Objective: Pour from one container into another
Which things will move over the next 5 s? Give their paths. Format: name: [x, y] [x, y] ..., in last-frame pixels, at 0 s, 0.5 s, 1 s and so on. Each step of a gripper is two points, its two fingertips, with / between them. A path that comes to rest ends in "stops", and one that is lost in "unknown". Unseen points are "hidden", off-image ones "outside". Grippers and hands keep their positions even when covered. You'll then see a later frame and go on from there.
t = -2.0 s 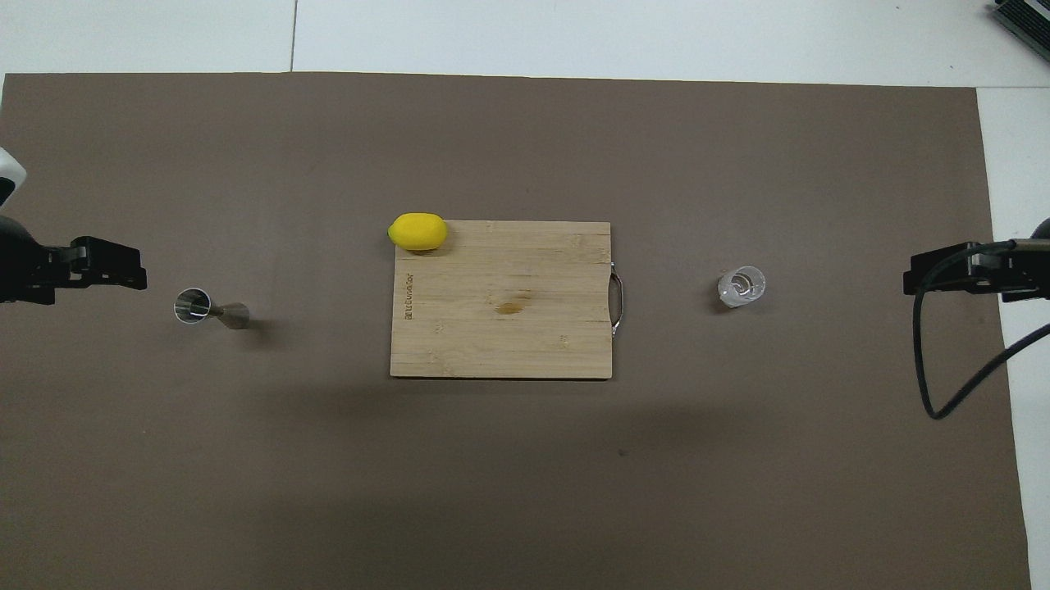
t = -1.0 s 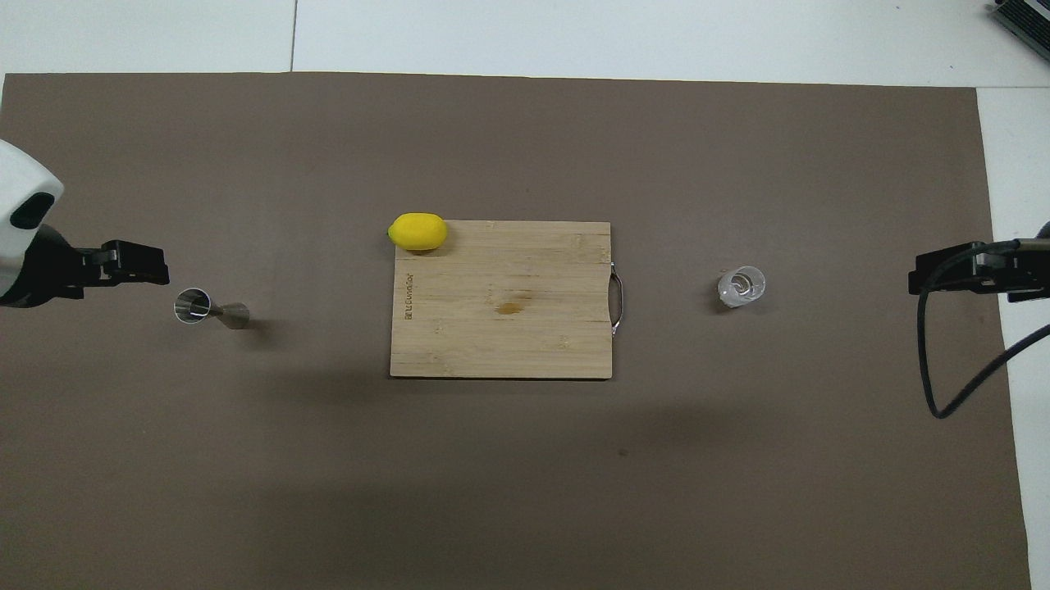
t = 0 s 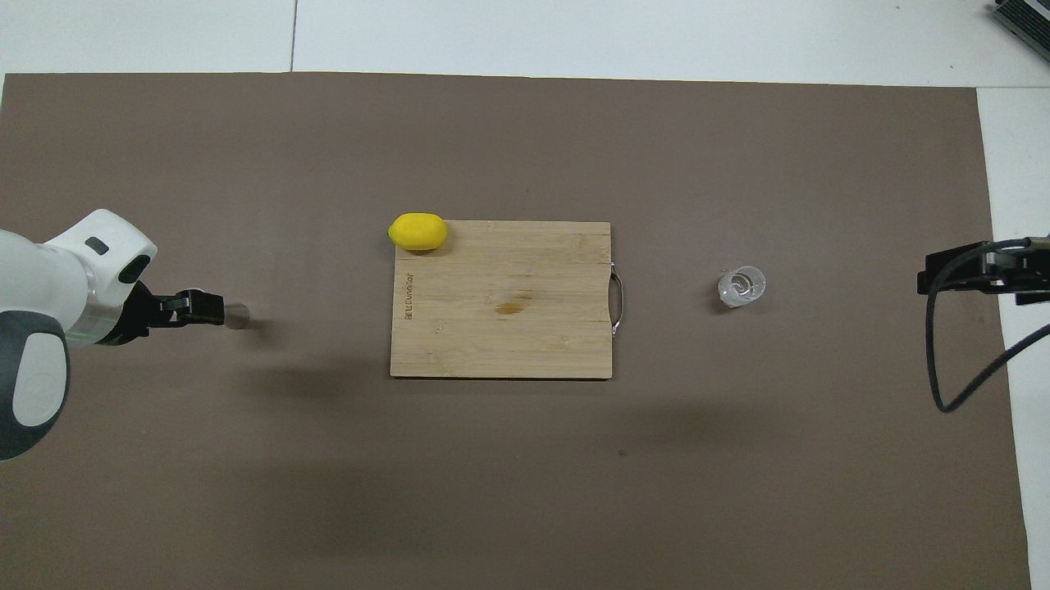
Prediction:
robot's left gripper: [223, 315]/[155, 326] [231, 319]/[163, 328] [198, 314]/[134, 307] [158, 305]/[115, 277] [195, 323]/[179, 267] [184, 327]/[179, 264] [192, 331]/[182, 267] [205, 340]/[196, 280] [210, 345]/[202, 284] [211, 339]/[202, 286] [199, 335]/[191, 288]
robot's right gripper: [1012, 294]/[921, 284] [1021, 301]/[939, 276] [1017, 331]/[950, 290] [920, 320]/[887, 254] [858, 296]/[844, 229] [820, 285]/[817, 223] [807, 319]/[795, 261] [783, 304]/[777, 248] [774, 313]/[768, 258] [761, 318]/[757, 264] [752, 317]/[747, 264]

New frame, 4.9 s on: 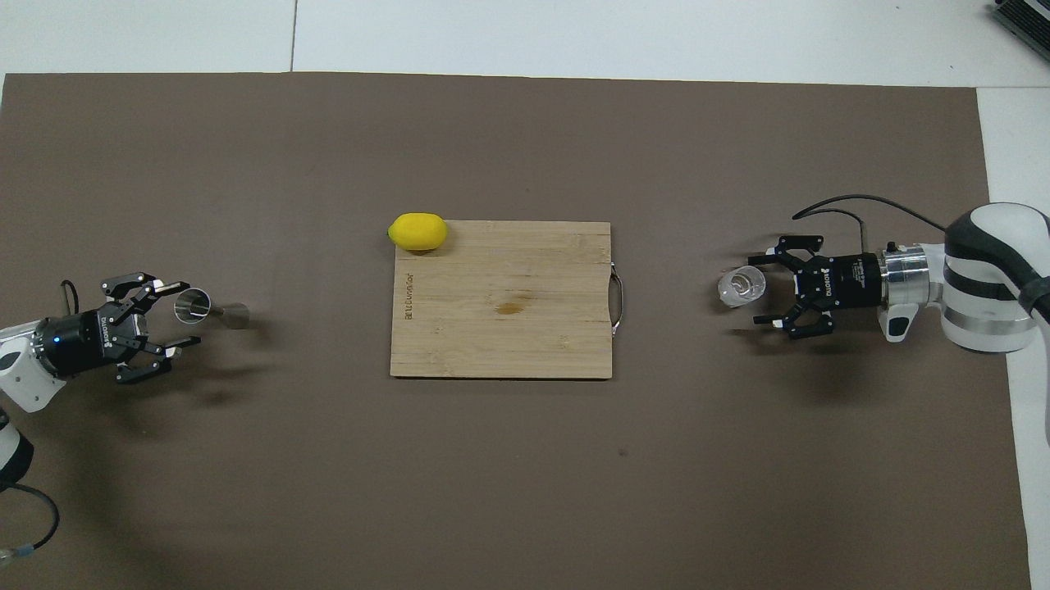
steel jigger: [212, 310] [212, 310] [212, 309] [213, 306] [249, 294] [344, 280] [413, 268] [472, 264] [528, 273] stops
clear shot glass: [742, 287] [742, 287] [742, 287] [742, 287] [742, 287] [741, 287] [740, 284] [743, 274] [737, 249] [695, 262] [695, 257]
robot's left gripper: [200, 336]/[191, 287] [200, 335]/[191, 288] [203, 325]/[195, 284] [203, 317]/[196, 285] [252, 301]/[247, 268] [340, 295]/[338, 259] [409, 284]/[406, 248] [492, 280]/[487, 245] [540, 288]/[532, 254] stops
robot's right gripper: [753, 316]/[748, 263] [748, 316]/[743, 263] [744, 314]/[740, 261] [744, 313]/[740, 260] [737, 312]/[733, 259] [738, 311]/[735, 259] [731, 303]/[729, 268] [733, 288]/[731, 259] [730, 265]/[728, 232] [686, 282]/[681, 249] [688, 279]/[683, 246]

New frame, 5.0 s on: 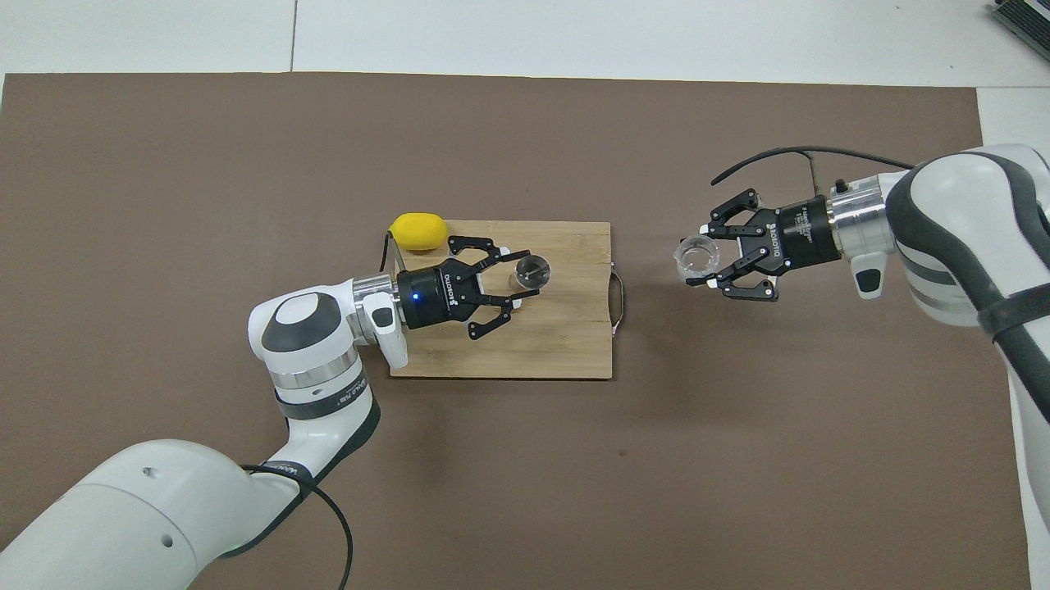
clear shot glass: [696, 257] [678, 250] [654, 247] [617, 247] [595, 247] [581, 249] [572, 256] [560, 261] [555, 262] [550, 255] [542, 259]
robot's left gripper: [538, 287]/[530, 254] [527, 300]/[511, 239] [479, 300]/[464, 239] [398, 317]/[389, 254] [301, 352]/[302, 289] [204, 364]/[219, 301] [103, 359]/[128, 292] [54, 364]/[74, 293] [76, 352]/[60, 284] [110, 345]/[46, 307] [115, 331]/[32, 320]
robot's right gripper: [689, 279]/[684, 246] [674, 272]/[669, 238] [642, 271]/[638, 237] [617, 270]/[614, 236] [589, 271]/[588, 237] [577, 271]/[576, 237] [570, 280]/[568, 245] [568, 283]/[564, 249] [565, 283]/[562, 248] [563, 274]/[561, 239] [555, 278]/[553, 244]

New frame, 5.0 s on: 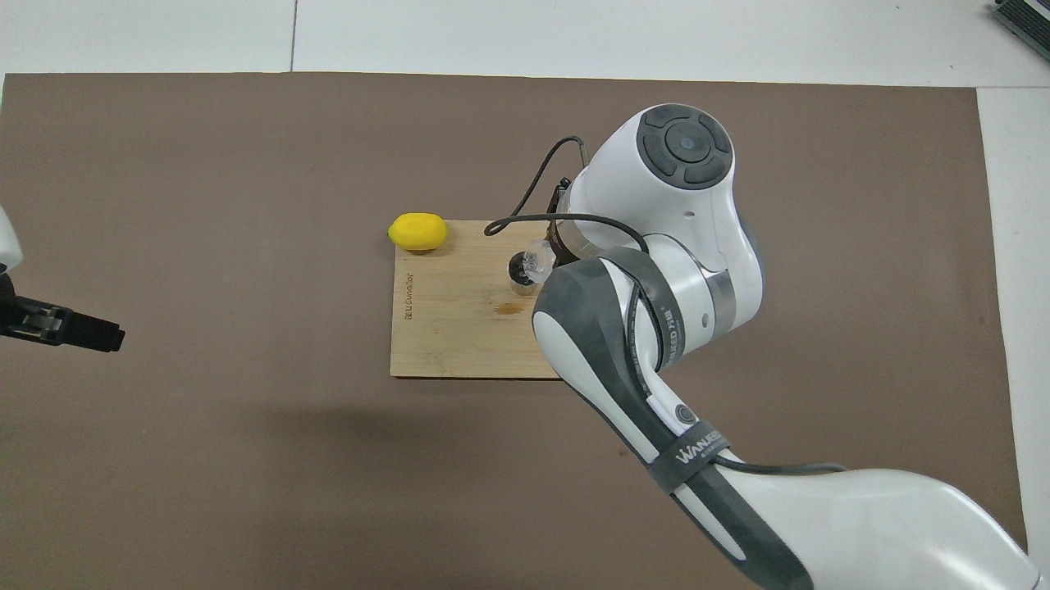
robot's left gripper: [116, 332]/[32, 321] [110, 320]/[25, 312] [92, 319]/[6, 314] [91, 308]/[4, 303] [102, 288]/[18, 283] [115, 263]/[33, 258] [120, 261]/[39, 258] [119, 257]/[37, 258] [127, 256]/[45, 257] stops

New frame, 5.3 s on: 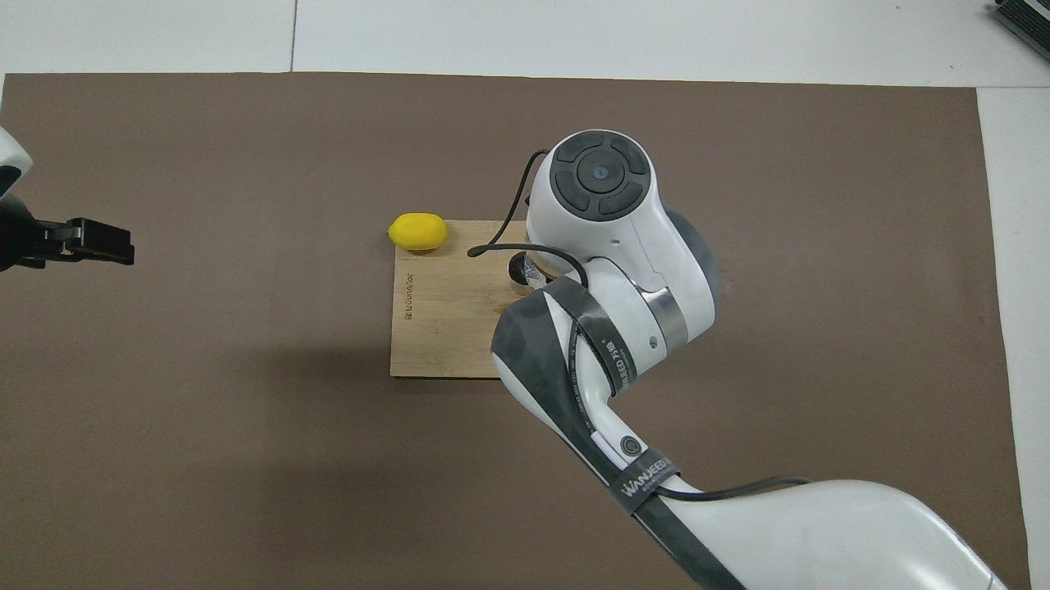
clear shot glass: [540, 270] [540, 261] [562, 233] [626, 197] [697, 207] [754, 222] [729, 257] [745, 272] [729, 284] stops
robot's left gripper: [134, 254]/[52, 258] [134, 254]/[52, 258] [134, 253]/[51, 258] [133, 253]/[51, 258] [135, 254]/[52, 258] [133, 257]/[50, 262] [117, 270]/[31, 276] [111, 273]/[23, 279] stops
robot's right gripper: [557, 284]/[552, 249] [549, 286]/[546, 251] [561, 260]/[560, 225] [639, 213]/[637, 178] [724, 222]/[722, 186] [730, 249]/[730, 215] [720, 274]/[720, 243] [735, 284]/[736, 253] [713, 300]/[711, 269] [723, 303]/[720, 272] [723, 303]/[721, 273]

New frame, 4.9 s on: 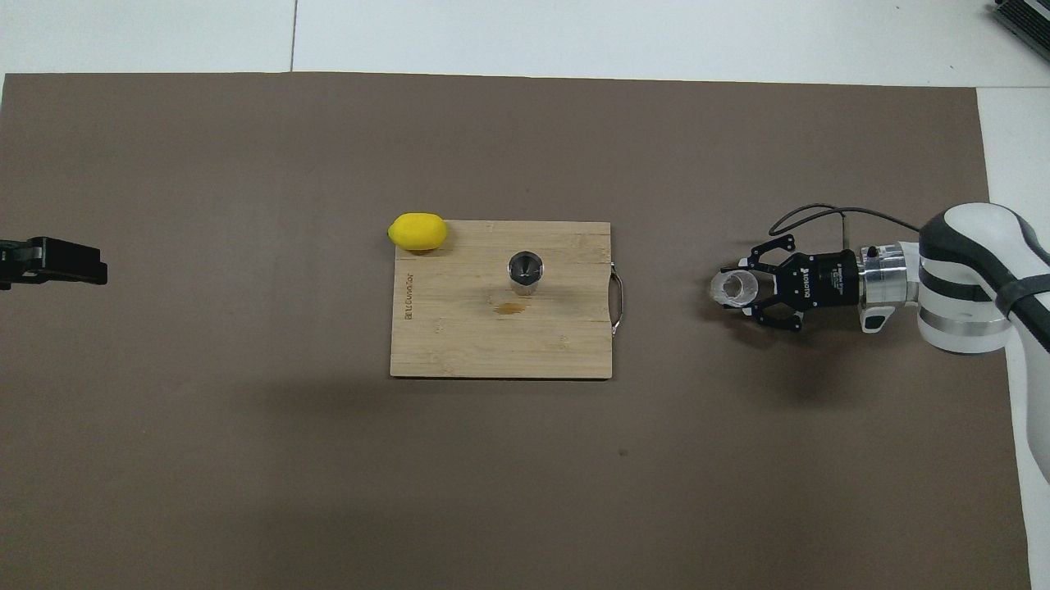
robot's right gripper: [723, 303]/[721, 272] [722, 304]/[719, 274] [735, 319]/[725, 264] [791, 306]/[771, 248] [847, 280]/[809, 226] [881, 240]/[817, 205] [961, 255]/[878, 236] [1019, 285]/[926, 275] [1019, 300]/[926, 286] [1029, 297]/[934, 286] [1028, 300]/[932, 289]

